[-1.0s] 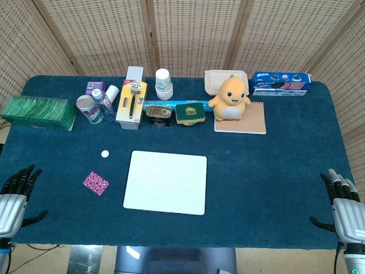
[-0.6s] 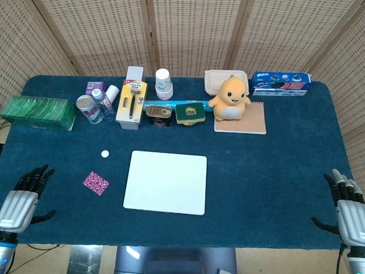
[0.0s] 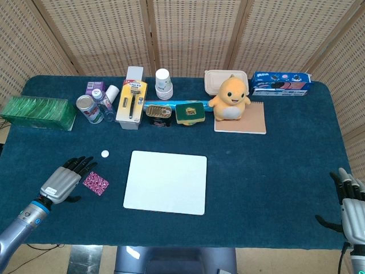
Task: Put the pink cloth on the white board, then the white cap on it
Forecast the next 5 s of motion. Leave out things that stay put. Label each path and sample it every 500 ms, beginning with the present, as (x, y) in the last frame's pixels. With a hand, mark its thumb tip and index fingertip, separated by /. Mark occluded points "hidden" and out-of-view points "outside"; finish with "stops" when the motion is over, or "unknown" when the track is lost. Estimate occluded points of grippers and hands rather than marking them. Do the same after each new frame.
pink patterned cloth: (96, 183) (96, 183) (96, 183) (96, 183) (96, 183) (96, 183) (106, 179) (131, 176) (156, 180) (165, 182) (165, 182)
left robot hand: (80, 197)/(96, 164) (81, 195)/(96, 167) (86, 193)/(98, 168) (90, 192)/(101, 170) (92, 191)/(101, 172) (92, 190)/(102, 172) (100, 186)/(110, 167) (125, 184)/(136, 163) (148, 189)/(162, 163) (143, 185)/(159, 153) (112, 171)/(123, 138)

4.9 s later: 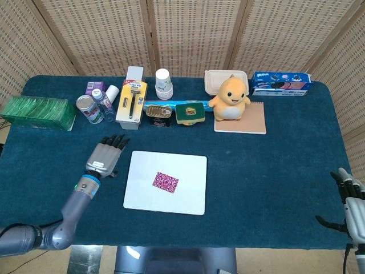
small round white cap: hidden (105, 154) (105, 154) (105, 154) (105, 154) (105, 154) (118, 160) (146, 174) (162, 180) stops
left robot hand: (117, 173)/(129, 139) (93, 164)/(98, 134) (100, 162)/(104, 140) (104, 161)/(107, 143) (105, 160)/(107, 146) (105, 160)/(107, 147) (115, 165)/(120, 151) (144, 179)/(152, 164) (160, 185)/(168, 169) (162, 187)/(175, 162) (140, 178)/(154, 143)

